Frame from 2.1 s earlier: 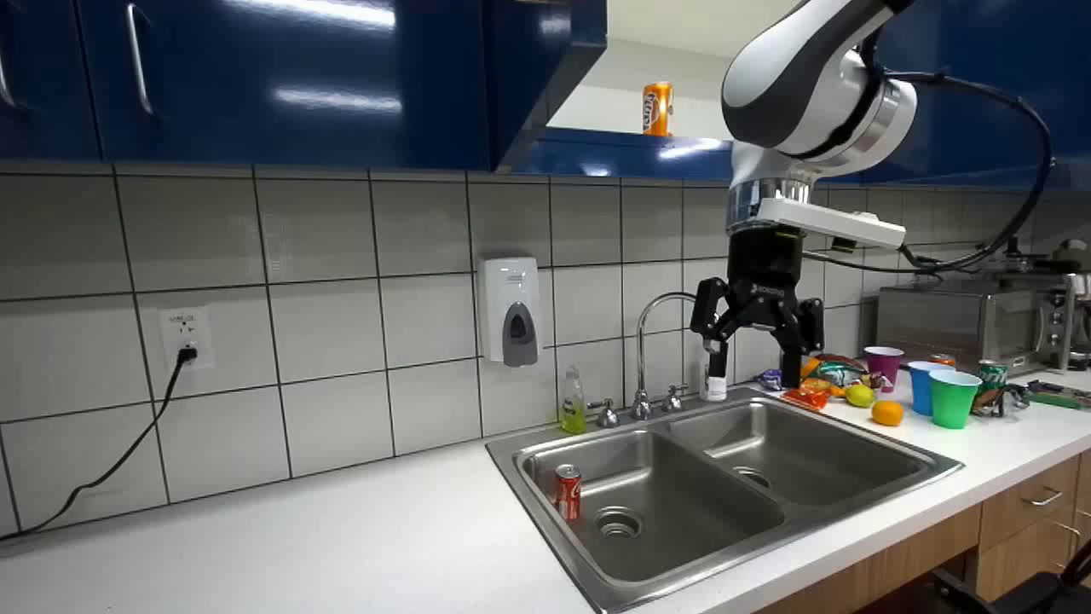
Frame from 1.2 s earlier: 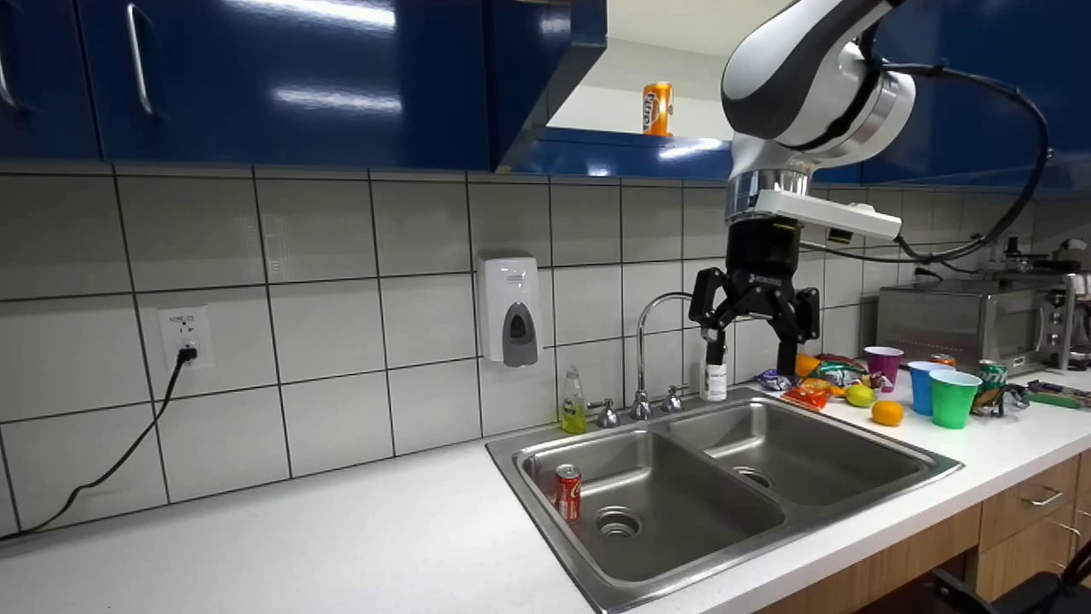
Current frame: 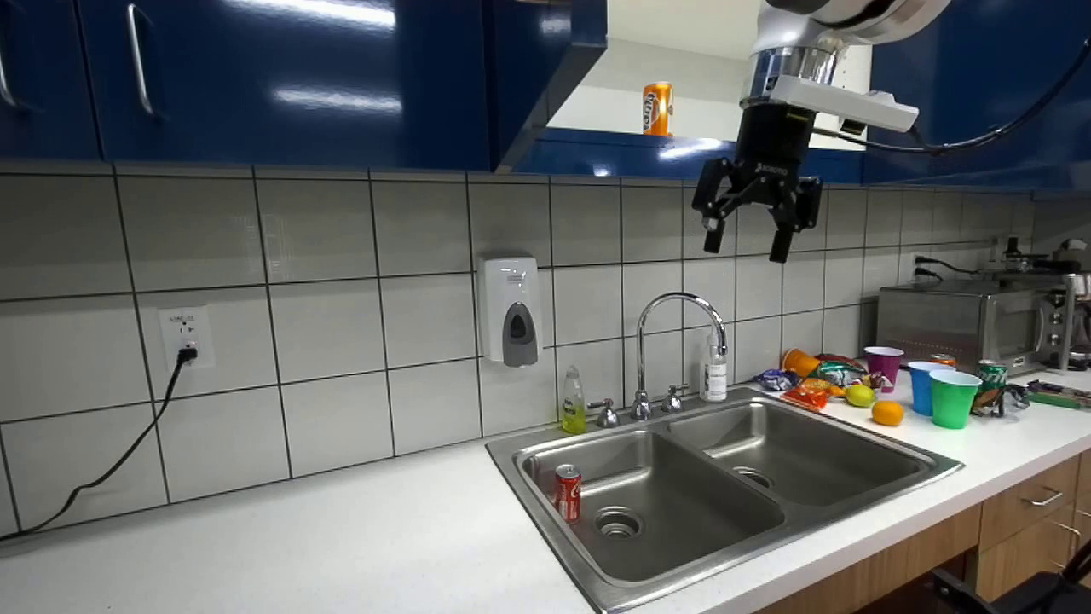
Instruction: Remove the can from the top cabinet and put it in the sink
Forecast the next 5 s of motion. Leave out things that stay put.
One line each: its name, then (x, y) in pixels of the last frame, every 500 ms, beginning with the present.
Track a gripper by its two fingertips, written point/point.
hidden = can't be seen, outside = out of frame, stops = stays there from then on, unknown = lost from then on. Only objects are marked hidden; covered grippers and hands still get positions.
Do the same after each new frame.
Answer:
gripper: (773, 262)/(714, 254) (777, 213)/(717, 201) (793, 173)/(733, 161) (796, 140)/(738, 132) (781, 125)/(726, 121) (767, 118)/(714, 114) (745, 102)/(695, 97) (724, 93)/(676, 88) (703, 97)/(658, 92) (693, 103)/(648, 99) (689, 105)/(645, 101)

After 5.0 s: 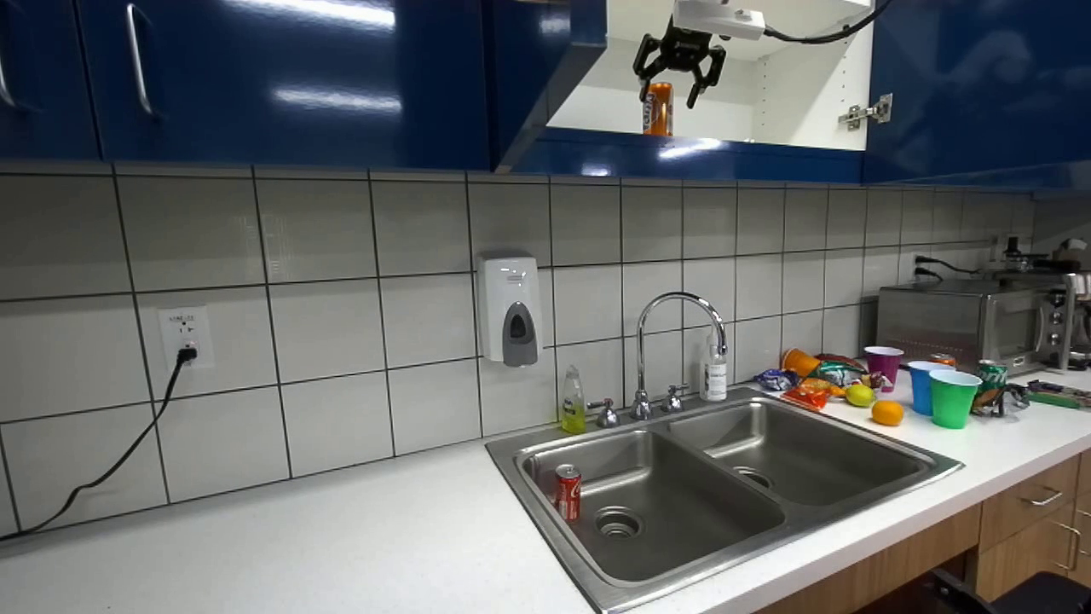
orange soda can: (656, 111) (656, 111) (656, 111) (656, 111) (656, 111) (655, 111) (654, 111) (650, 106) (647, 95) (651, 82) (658, 70)
gripper: (689, 105)/(645, 101) (685, 111)/(642, 107) (681, 116)/(638, 112) (679, 117)/(637, 113) (678, 115)/(636, 110) (669, 118)/(638, 115) (666, 119)/(639, 116) (661, 117)/(634, 114) (658, 98)/(630, 94) (660, 84)/(631, 80) (669, 76)/(638, 71)

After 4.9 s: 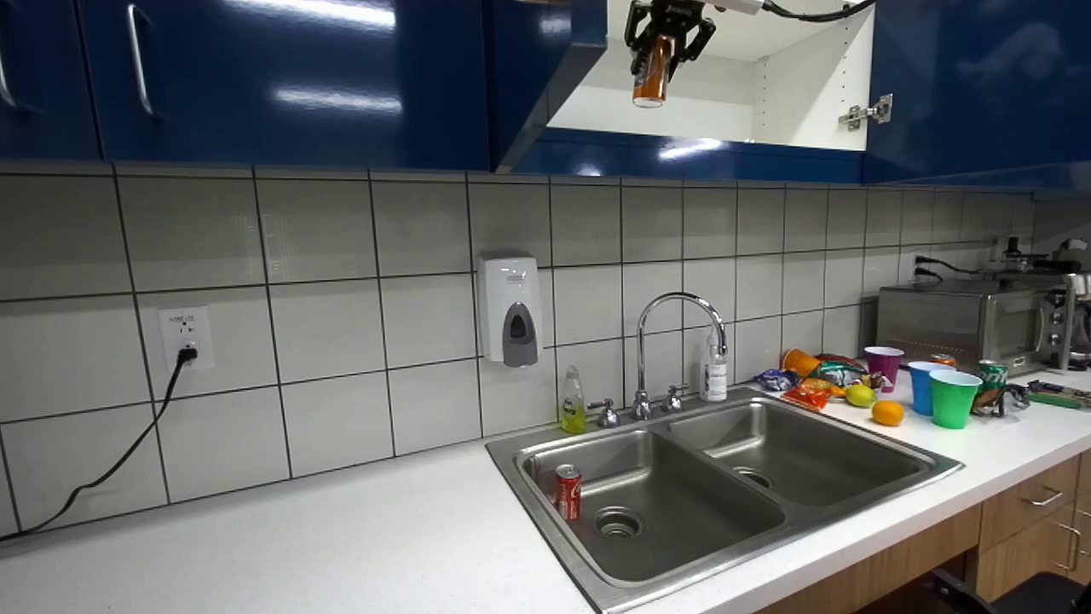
orange soda can: (653, 72) (672, 76) (692, 102) (713, 133) (731, 165) (743, 186) (741, 213) (739, 241) (736, 268) (733, 276) (731, 280)
gripper: (666, 78)/(636, 73) (683, 82)/(652, 76) (704, 111)/(670, 106) (726, 141)/(690, 136) (746, 175)/(708, 170) (758, 197)/(719, 194) (758, 215)/(721, 213) (753, 244)/(718, 244) (747, 272)/(715, 273) (742, 280)/(711, 281) (742, 284)/(711, 285)

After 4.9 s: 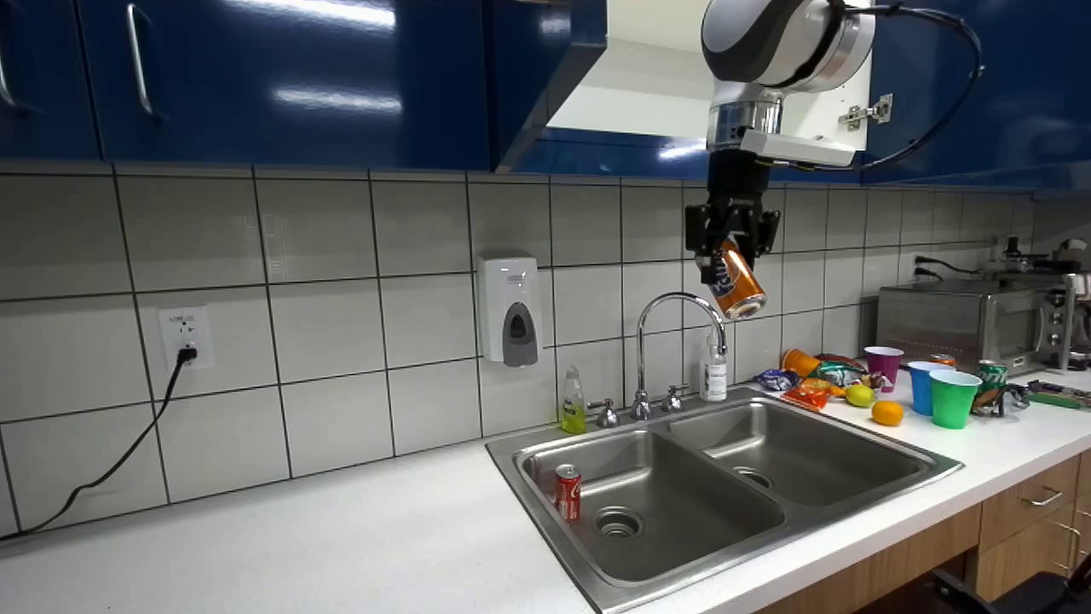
orange soda can: (731, 280) (731, 280) (731, 281) (731, 292) (721, 326) (712, 359) (710, 399) (714, 442) (711, 469) (702, 481) (692, 491)
gripper: (742, 284)/(711, 285) (742, 284)/(711, 285) (742, 284)/(711, 285) (741, 297)/(710, 299) (729, 324)/(699, 329) (718, 361)/(690, 367) (718, 395)/(691, 403) (721, 436)/(695, 446) (720, 469)/(695, 481) (711, 481)/(687, 493) (698, 481)/(674, 492)

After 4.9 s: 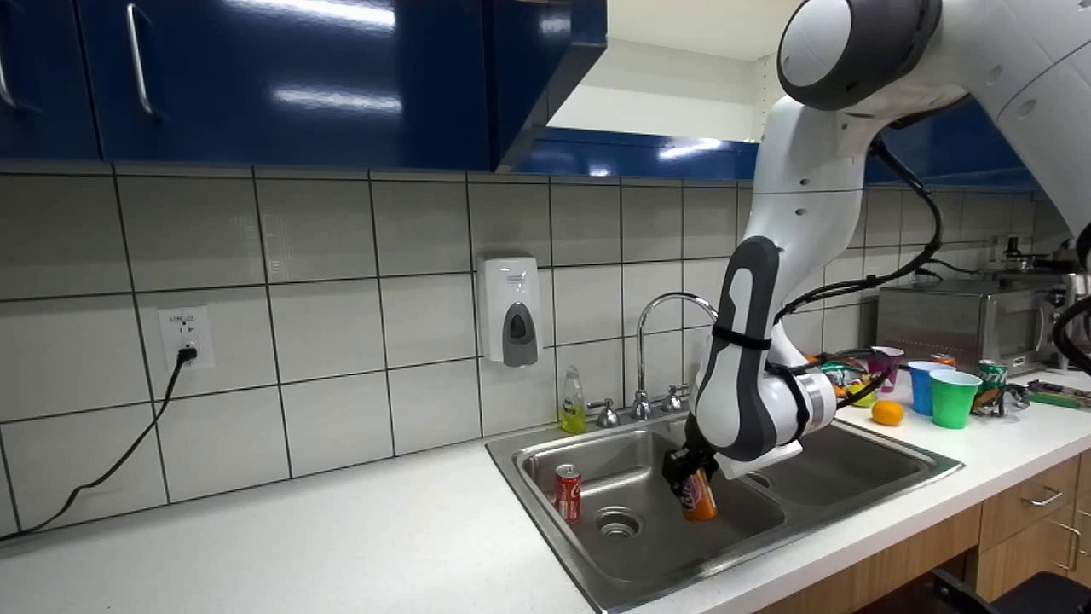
orange soda can: (694, 491) (682, 486) (670, 482) (667, 487) (665, 501) (666, 520) stops
gripper: (700, 482)/(676, 493) (681, 469)/(658, 480) (673, 470)/(650, 479) (674, 476)/(651, 485) (672, 490)/(649, 499) (673, 509)/(651, 519) stops

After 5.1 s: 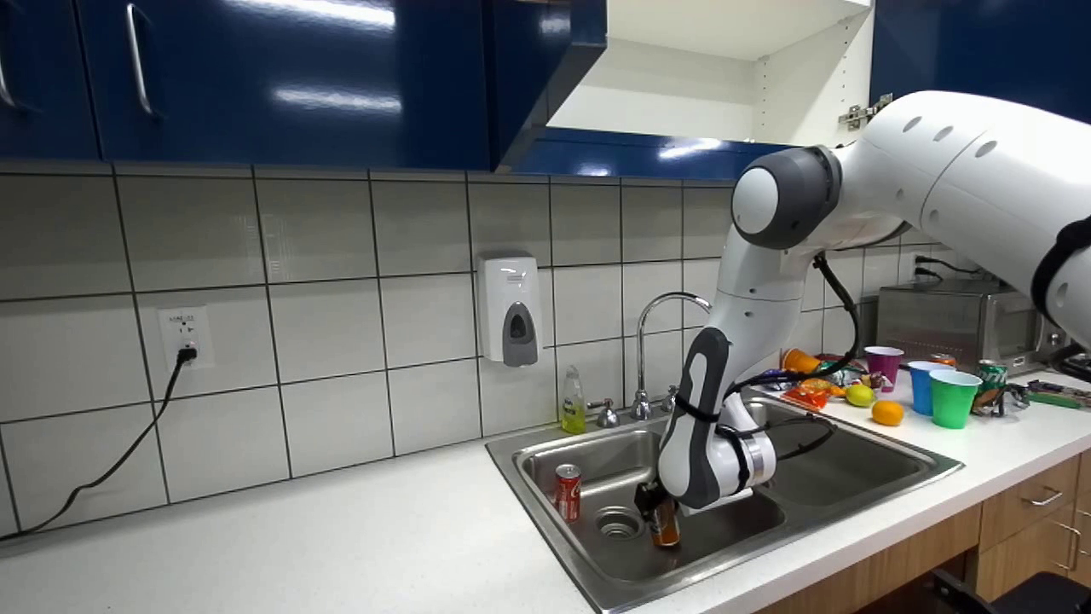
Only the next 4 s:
gripper: (671, 508)/(646, 519) (676, 505)/(642, 519) (676, 493)/(643, 507) (681, 478)/(647, 492) (693, 472)/(658, 486) (705, 472)/(666, 484) (714, 465)/(674, 476) (721, 461)/(681, 473) (737, 470)/(695, 483)

